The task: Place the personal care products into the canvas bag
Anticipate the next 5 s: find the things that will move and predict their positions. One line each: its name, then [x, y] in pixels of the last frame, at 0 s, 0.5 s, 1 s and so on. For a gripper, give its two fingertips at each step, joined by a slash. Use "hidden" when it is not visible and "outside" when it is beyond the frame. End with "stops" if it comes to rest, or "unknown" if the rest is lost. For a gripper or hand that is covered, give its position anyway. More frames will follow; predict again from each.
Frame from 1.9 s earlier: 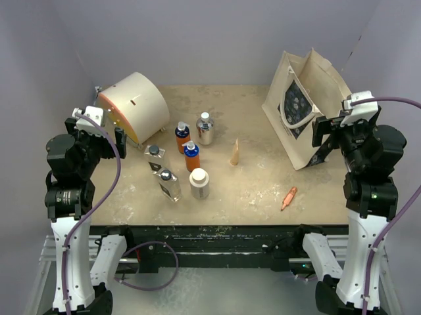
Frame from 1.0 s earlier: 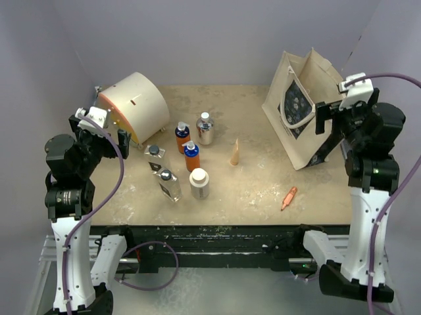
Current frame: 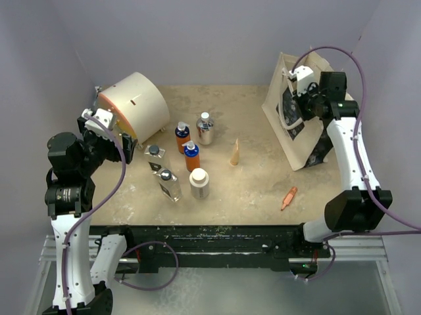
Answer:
canvas tote bag: [305, 112] [277, 130] [274, 134] [271, 136] stops
robot's left gripper: [110, 128]/[136, 139] [113, 135]/[139, 147] [114, 138]/[139, 149] [115, 140]/[140, 151] [115, 140]/[139, 151] [111, 139]/[135, 148] [111, 141]/[135, 150] [109, 141]/[133, 151] [115, 130]/[138, 141] [120, 130]/[142, 142] [120, 134]/[143, 146]
robot's right gripper: [296, 110]/[297, 110] [278, 123]/[279, 123] [268, 135]/[269, 134] [255, 140]/[262, 131] [253, 128]/[266, 110] [221, 141]/[227, 119] [210, 159]/[212, 136] [211, 158]/[215, 135] [211, 151]/[216, 126] stops

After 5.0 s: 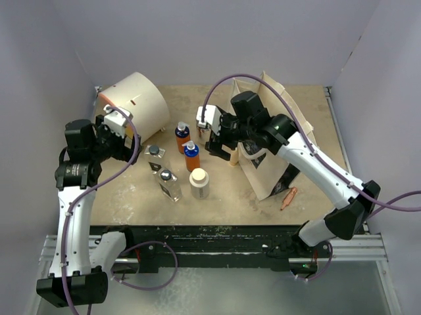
clear square bottle with black cap: [157, 161] [157, 161] [157, 161] [157, 161] [157, 161] [157, 161] [157, 161] [157, 161] [157, 161] [158, 162] [163, 145]
robot's left gripper: [120, 134]/[143, 146] [119, 134]/[142, 146] [118, 135]/[141, 148] [113, 136]/[137, 147] [105, 137]/[131, 146] [93, 138]/[120, 143] [81, 141]/[110, 142] [79, 141]/[108, 142] [78, 142]/[107, 142] [81, 141]/[110, 141] [91, 133]/[118, 137]
robot's right gripper: [210, 153]/[214, 129] [206, 149]/[213, 128] [203, 136]/[212, 117] [194, 142]/[203, 124] [182, 146]/[189, 125] [166, 157]/[172, 136] [156, 159]/[162, 138] [151, 161]/[157, 141] [152, 163]/[156, 149] [153, 162]/[156, 151] [159, 143]/[162, 131]

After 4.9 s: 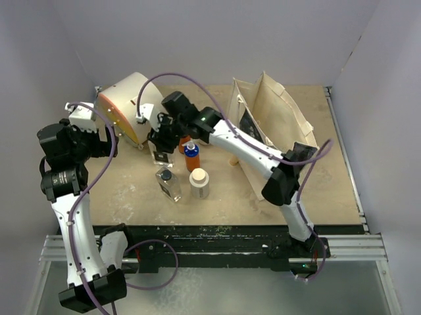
canvas tote bag: [270, 136] [270, 136] [270, 136] [270, 136] [270, 136] [270, 136] [270, 136] [271, 136] [280, 145] stops
clear square bottle with black cap: [160, 149] [182, 122] [215, 100] [257, 84] [278, 104] [283, 127] [281, 136] [281, 140] [278, 144] [286, 132] [292, 121]
small orange tube: hidden [289, 198] [289, 198] [289, 198] [289, 198] [289, 198] [289, 198] [289, 198] [291, 209] stops
robot's left gripper: [90, 134]/[117, 137] [102, 123]/[128, 132] [127, 113]/[150, 127] [136, 113]/[157, 128] [143, 111]/[163, 128] [181, 116]/[193, 139] [212, 116]/[222, 138] [240, 103]/[251, 116] [260, 104]/[269, 117] [251, 95]/[262, 112] [255, 109]/[259, 137]
robot's right gripper: [158, 148]/[161, 137] [177, 111]/[182, 97] [209, 99]/[216, 85] [256, 77]/[267, 63] [277, 96]/[288, 85] [278, 122]/[287, 111] [276, 132]/[284, 121] [278, 136]/[286, 126] [276, 140]/[283, 130] [284, 126]/[294, 116] [289, 113]/[299, 104]

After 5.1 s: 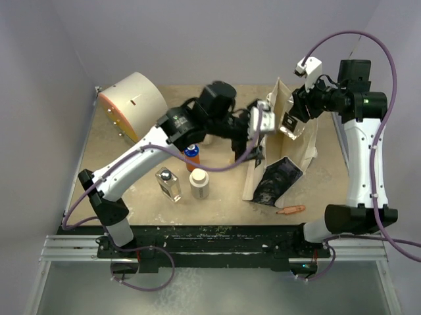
clear square bottle with black cap: [293, 118] [292, 114] [288, 116] [284, 116] [284, 113] [284, 115] [281, 120] stops
robot's left gripper: [265, 128]/[265, 157] [283, 152]/[279, 179] [280, 166]/[278, 177] [273, 177]/[273, 177] [266, 179]/[266, 179] stops
robot's right gripper: [290, 111]/[300, 102] [290, 109]/[298, 99] [285, 113]/[291, 102] [280, 115]/[283, 104] [282, 110]/[285, 98] [281, 116]/[285, 105] [279, 119]/[281, 108] [276, 125]/[279, 115] [277, 125]/[279, 116] [278, 125]/[281, 116] [280, 119]/[283, 110]

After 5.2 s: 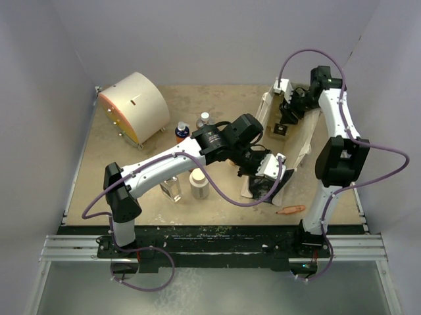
robot's left gripper: [266, 179]/[266, 179] [265, 180]/[265, 181] [265, 180]/[265, 180] [265, 180]/[264, 181] [266, 177]/[265, 181] [267, 175]/[265, 180] [267, 172]/[265, 179] [268, 165]/[264, 179] [268, 158]/[264, 181] [230, 114]/[232, 145] [146, 84]/[167, 106]
robot's right gripper: [280, 122]/[283, 112] [278, 120]/[282, 111] [279, 122]/[282, 113] [277, 124]/[281, 115] [277, 123]/[281, 112] [276, 119]/[283, 104] [279, 112]/[286, 95] [278, 110]/[285, 94] [283, 100]/[296, 82] [255, 99]/[267, 78] [220, 132]/[224, 108]

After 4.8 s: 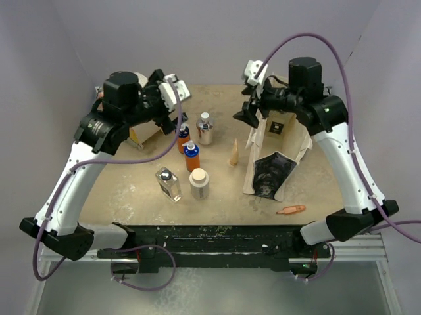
white round bottle: [199, 184] [199, 184] [199, 184] [199, 184] [199, 184] [201, 185] [200, 169] [216, 134] [265, 99] [302, 102] [300, 108]
robot's left gripper: [172, 90]/[186, 116] [124, 80]/[149, 97] [123, 82]/[149, 99] [125, 83]/[149, 100] [126, 83]/[151, 101] [131, 84]/[154, 103] [134, 86]/[157, 104] [138, 88]/[160, 105] [150, 90]/[168, 109] [204, 103]/[212, 128] [264, 129]/[262, 157]
robot's right gripper: [233, 115]/[241, 93] [200, 173]/[198, 152] [198, 183]/[196, 162] [197, 184]/[195, 167] [197, 183]/[196, 171] [199, 184]/[197, 172] [198, 170]/[196, 156] [217, 131]/[219, 115] [268, 91]/[278, 77] [301, 87]/[314, 78] [296, 94]/[308, 86]

